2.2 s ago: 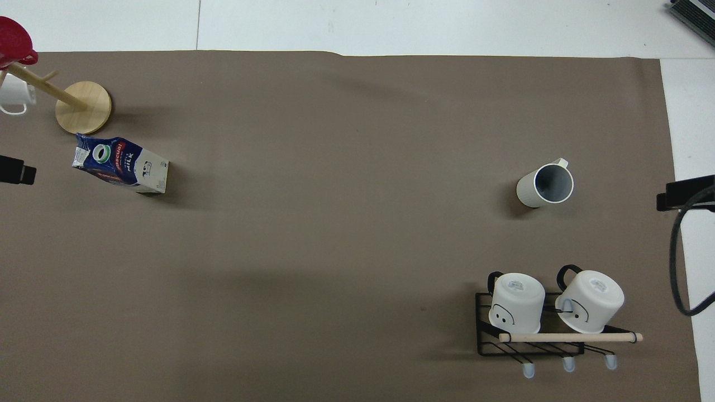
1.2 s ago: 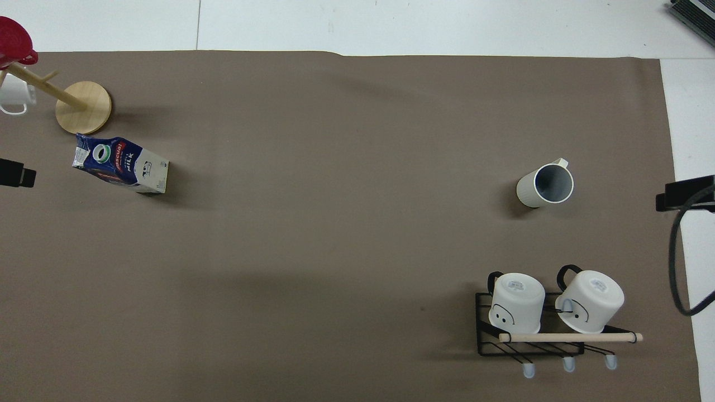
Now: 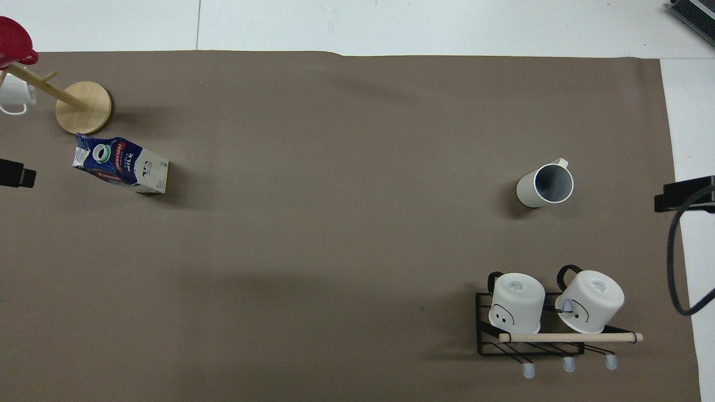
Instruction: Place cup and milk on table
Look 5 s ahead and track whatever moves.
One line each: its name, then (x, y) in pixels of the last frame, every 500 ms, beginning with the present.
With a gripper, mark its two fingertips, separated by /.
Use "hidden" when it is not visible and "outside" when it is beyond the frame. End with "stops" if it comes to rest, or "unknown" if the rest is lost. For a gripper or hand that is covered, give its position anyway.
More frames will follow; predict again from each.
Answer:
robot's right gripper: outside/(661, 203) outside/(654, 200) (661, 189)/(602, 187) (605, 182)/(556, 187) (572, 184)/(529, 191) (552, 187)/(512, 194) (544, 190)/(516, 196) (530, 189)/(528, 189) (523, 178)/(521, 178) (491, 179)/(489, 179) (421, 188)/(419, 188)

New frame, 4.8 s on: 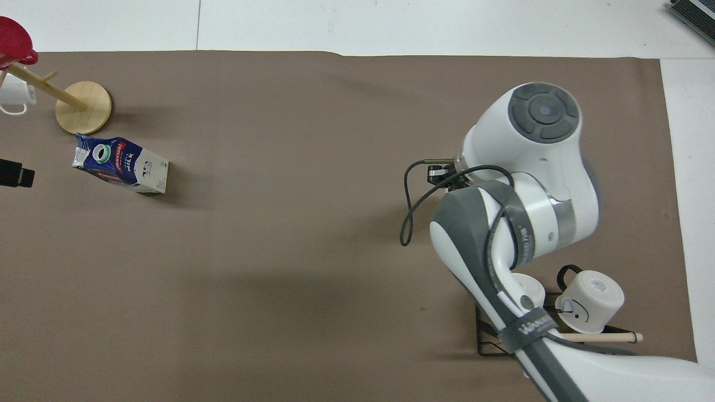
robot's left gripper: (21, 177)/outside (21, 177)/outside (22, 177)/outside (22, 177)/outside (23, 177)/outside (23, 172)/outside (54, 155)/outside (100, 143)/(45, 136) (116, 148)/(66, 142) (126, 157)/(78, 152) (117, 156)/(93, 153)
robot's right gripper: (450, 186)/(448, 185) (383, 197)/(381, 197) (364, 198)/(362, 198) (355, 202)/(354, 202) (357, 203)/(355, 203) (367, 203)/(347, 204) (409, 192)/(362, 192) (488, 174)/(436, 169) (582, 171)/(526, 166) (665, 178)/(607, 173) (712, 190)/(654, 185)

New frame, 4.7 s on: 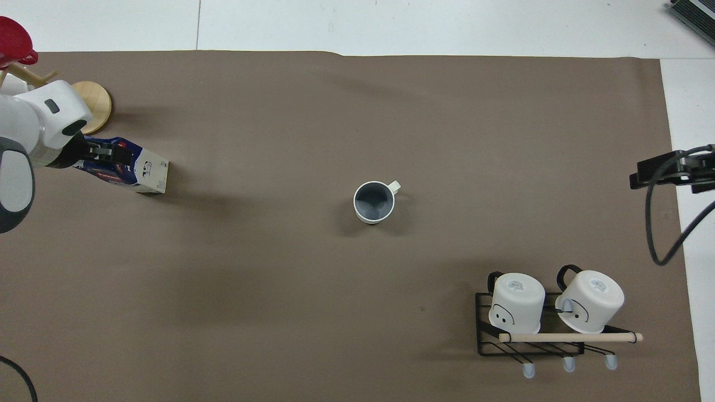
blue and white milk carton: (122, 164) (130, 158) (204, 168) (281, 181) (313, 190) stops
robot's left gripper: (124, 157)/(82, 152) (116, 152)/(95, 150) (187, 152)/(166, 151) (283, 172)/(263, 174) (319, 183)/(299, 186) (331, 178)/(292, 184) (335, 173)/(287, 179) (265, 166)/(207, 168) (142, 154)/(80, 153) (26, 166)/outside (14, 174)/outside
robot's right gripper: (695, 186)/(637, 182) outside/(661, 185) outside/(691, 199) outside/(690, 205) outside/(680, 210) outside/(671, 213) stops

